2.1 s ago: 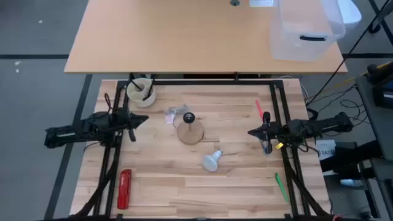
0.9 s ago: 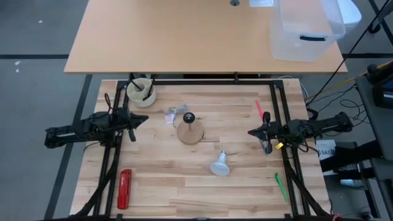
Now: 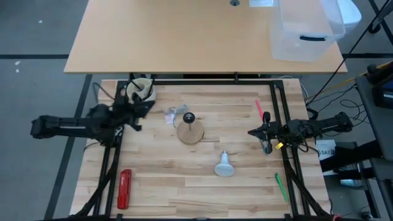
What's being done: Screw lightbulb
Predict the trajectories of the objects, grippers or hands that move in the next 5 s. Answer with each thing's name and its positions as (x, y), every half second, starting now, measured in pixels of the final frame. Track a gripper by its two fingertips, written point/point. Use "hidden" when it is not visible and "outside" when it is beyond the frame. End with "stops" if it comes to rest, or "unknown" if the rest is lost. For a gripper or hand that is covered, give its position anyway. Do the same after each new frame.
white lightbulb: (224, 165) (221, 165) (217, 164) (215, 163) (215, 163) (215, 163) (219, 165) (221, 165) (222, 166) (219, 167) (214, 169)
robot's left gripper: (156, 103)/(156, 103) (178, 138)/(178, 138) (202, 164)/(201, 169) (200, 153)/(202, 161) (186, 156)/(189, 162) (182, 143)/(185, 148) (183, 148)/(186, 154) (184, 145)/(187, 151) stops
robot's right gripper: (248, 133)/(248, 133) (248, 133)/(248, 133) (248, 133)/(248, 133) (250, 130)/(250, 130) (247, 142)/(247, 142) (233, 134)/(232, 134) (231, 157)/(225, 145) (236, 159)/(227, 149) (231, 162)/(221, 156) (222, 165)/(214, 160) (218, 166)/(213, 162)

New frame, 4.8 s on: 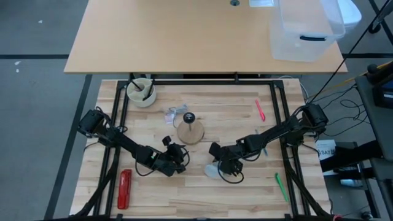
white lightbulb: (216, 168) (212, 170) (209, 170) (199, 163) (182, 152) (178, 137) (183, 119) (189, 105) (191, 108) (189, 108) (187, 108)
robot's left gripper: (185, 145)/(187, 150) (185, 145)/(187, 151) (187, 146)/(190, 152) (188, 142)/(190, 149) (174, 127)/(176, 135) (163, 120)/(164, 129) (159, 108)/(162, 116) (161, 103)/(164, 111) (173, 91)/(176, 99) (189, 93)/(190, 101) (191, 96)/(192, 104)
robot's right gripper: (219, 166)/(214, 162) (216, 168)/(210, 164) (213, 168)/(208, 164) (202, 160)/(199, 155) (183, 156)/(180, 150) (176, 129)/(174, 121) (181, 119)/(178, 112) (187, 114)/(184, 108) stops

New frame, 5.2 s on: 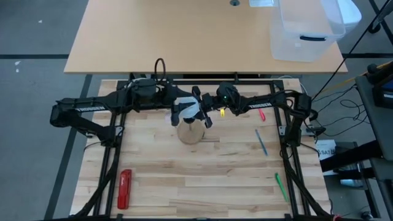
robot's right gripper: (184, 116)/(182, 110) (187, 116)/(185, 110) (189, 115)/(187, 109) (187, 116)/(185, 109) (185, 116)/(183, 110) (186, 118)/(184, 109) (190, 120)/(189, 111) (202, 119)/(201, 110) (216, 126)/(217, 119) (203, 130)/(205, 123) (193, 134)/(195, 127)

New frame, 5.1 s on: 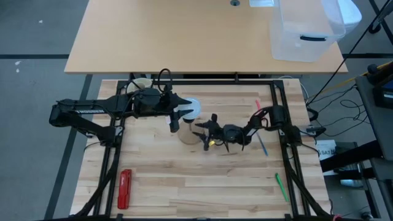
robot's left gripper: (191, 103)/(192, 110) (190, 102)/(192, 109) (190, 102)/(192, 109) (190, 102)/(192, 109) (188, 101)/(190, 108) (187, 102)/(188, 109) (187, 102)/(189, 109) (188, 100)/(190, 108) (188, 100)/(190, 108) (186, 101)/(187, 109) (183, 98)/(185, 105)

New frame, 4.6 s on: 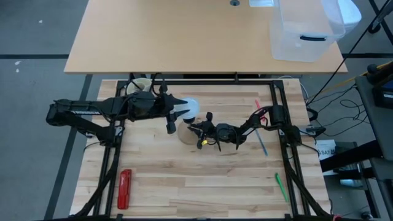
robot's left gripper: (186, 101)/(188, 109) (183, 97)/(185, 105) (179, 95)/(181, 103) (164, 96)/(165, 101) (162, 107)/(163, 107) (169, 118)/(169, 118) (172, 116)/(172, 116) (175, 116)/(175, 116) (175, 116)/(175, 116) (175, 113)/(175, 113) (175, 110)/(175, 110)
robot's right gripper: (189, 127)/(189, 126) (188, 127)/(189, 125) (188, 129)/(190, 123) (194, 126)/(197, 119) (206, 120)/(206, 119) (201, 110)/(201, 110) (198, 103)/(198, 103) stops

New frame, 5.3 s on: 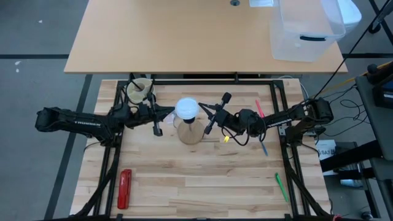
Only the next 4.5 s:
robot's left gripper: (175, 108)/(175, 108) (175, 105)/(175, 105) (174, 102)/(174, 102) (174, 109)/(174, 109) (175, 119)/(175, 119) (180, 117)/(180, 117) (180, 117)/(180, 117) (180, 117)/(180, 117) (180, 116)/(180, 116) (178, 115)/(178, 115)

